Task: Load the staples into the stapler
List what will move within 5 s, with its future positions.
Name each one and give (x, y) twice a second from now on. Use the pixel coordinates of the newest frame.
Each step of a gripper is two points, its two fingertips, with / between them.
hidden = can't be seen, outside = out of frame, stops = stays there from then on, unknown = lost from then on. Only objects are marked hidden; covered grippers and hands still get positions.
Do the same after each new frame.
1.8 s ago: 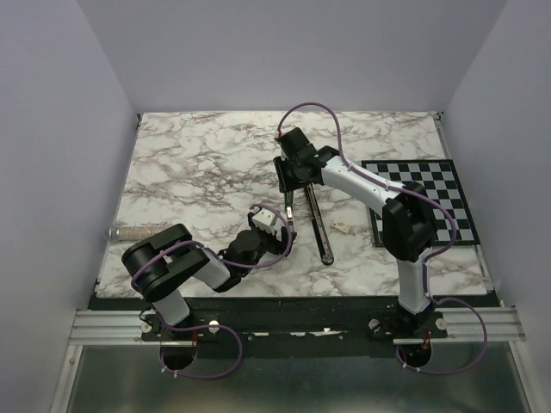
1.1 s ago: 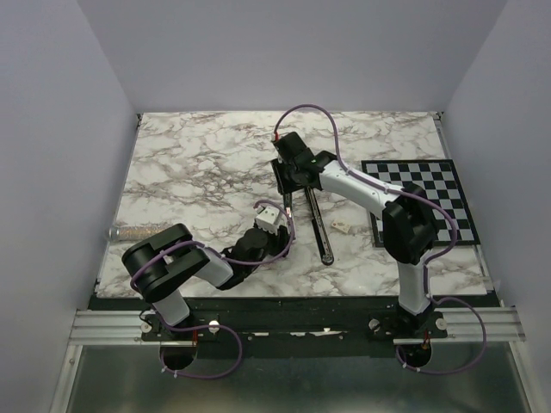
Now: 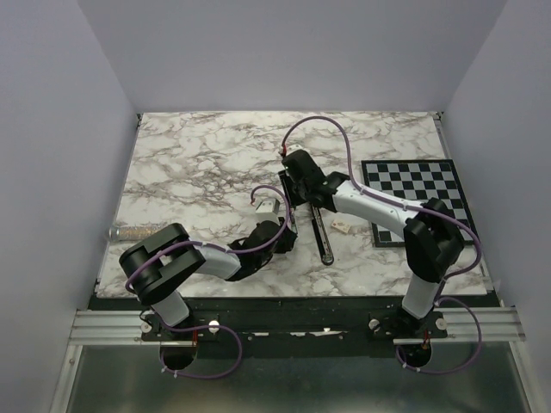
small light blue stapler: (293, 220) hidden hidden hidden (283, 225) (283, 225) (283, 224) hidden hidden (267, 190) (271, 190)
robot's left gripper: (289, 233)/(294, 233) (290, 234)/(296, 233) (291, 234)/(296, 233) (279, 236)/(290, 234) (248, 224)/(269, 220) (211, 176)/(241, 172) (201, 178)/(232, 177) (198, 177)/(229, 176) (196, 176)/(227, 175) stops
robot's right gripper: (286, 198)/(295, 195) (287, 209)/(296, 205) (290, 222)/(298, 219) (289, 226)/(296, 222) (288, 226)/(297, 222) (295, 239)/(306, 232) (293, 233)/(301, 227) (296, 234)/(300, 231) (282, 211)/(286, 208) (272, 197)/(281, 191) (280, 210)/(297, 198)

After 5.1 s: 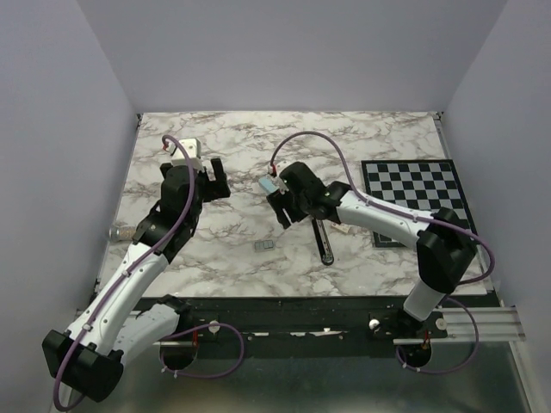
robot's left gripper: (192, 176)/(223, 174) (166, 177)/(198, 168) (162, 177)/(193, 167) (165, 177)/(196, 167) (166, 177)/(197, 167) (168, 177)/(199, 168) (169, 177)/(200, 168) stops
robot's right gripper: (279, 220)/(296, 207) (248, 241)/(263, 225) (254, 246)/(268, 230) (267, 248)/(281, 232) (270, 234)/(281, 223) (273, 240)/(278, 234) (271, 243)/(275, 239) (270, 245)/(274, 241) (270, 245)/(274, 240) (271, 243)/(272, 241) (275, 232)/(278, 229)

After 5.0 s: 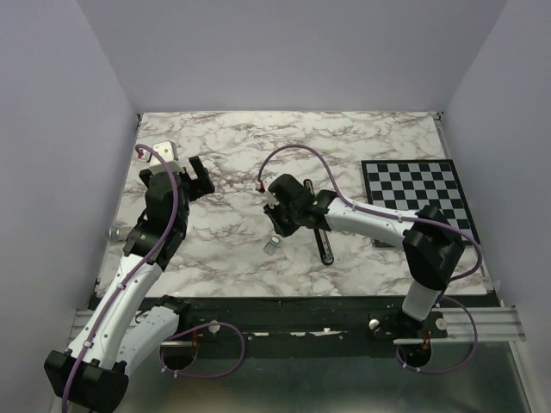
small grey tray of staples: (272, 245) (274, 244) (278, 240) (286, 233) (286, 233) (285, 232) hidden hidden hidden hidden (285, 232)
robot's right gripper: (275, 232)/(278, 229) (271, 245)/(277, 238) (279, 235)/(284, 231) (286, 226)/(292, 221) (285, 227)/(290, 221) (286, 227)/(289, 222) (285, 228)/(288, 224) (287, 227)/(288, 225) (284, 220)/(284, 219) (286, 231)/(290, 226) (287, 227)/(291, 223)

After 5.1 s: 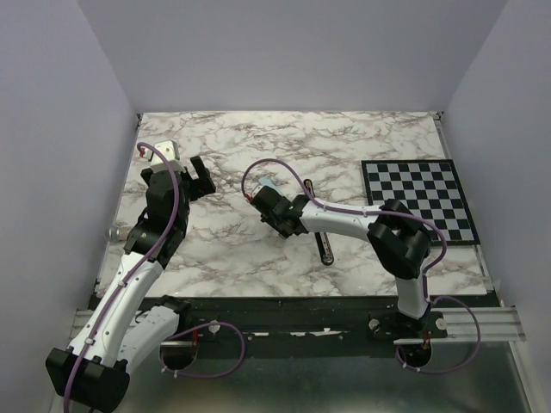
robot's right gripper: (287, 227)/(291, 222) (287, 228)/(290, 224) (287, 229)/(289, 225) (287, 228)/(289, 226) (282, 227)/(284, 226) (301, 228)/(303, 226) (320, 229)/(323, 228) stops

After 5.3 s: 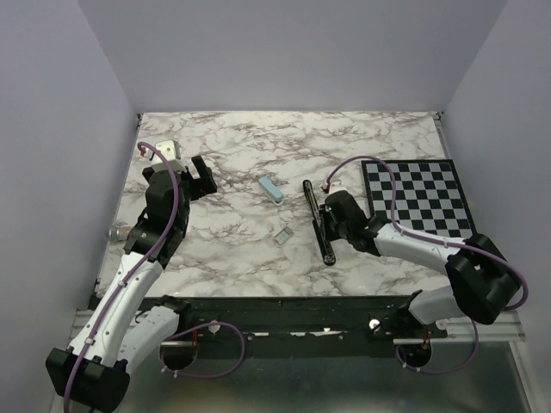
long black stapler: (319, 223) (319, 224) (319, 224) (319, 224) (320, 228) (321, 234) (317, 231) (310, 221) stops
robot's right gripper: (321, 228)/(325, 227) (322, 229)/(327, 228) (323, 227)/(329, 225) (323, 225)/(330, 223) (323, 230)/(330, 228) (325, 240)/(332, 238) (321, 236)/(322, 236) (312, 220)/(315, 219) (313, 221)/(317, 219) (313, 225)/(317, 224) (316, 233)/(320, 231)

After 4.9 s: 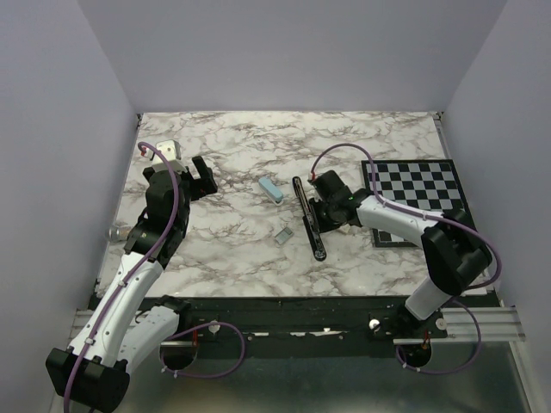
robot's left gripper: (178, 175)/(208, 169) (178, 175)/(208, 169) (178, 175)/(209, 169) (179, 175)/(210, 169) (179, 175)/(210, 169) (179, 175)/(209, 169) (182, 174)/(213, 169) (208, 178)/(236, 177) (266, 229)/(289, 227) (298, 241)/(314, 239) (311, 248)/(317, 246)
robot's right gripper: (316, 230)/(320, 229) (318, 240)/(322, 239) (321, 241)/(327, 239) (311, 255)/(324, 249) (300, 248)/(314, 240) (288, 178)/(307, 173) (294, 178)/(308, 175) (297, 186)/(302, 185) (309, 183)/(316, 182) (313, 185)/(320, 185) (312, 180)/(319, 179)

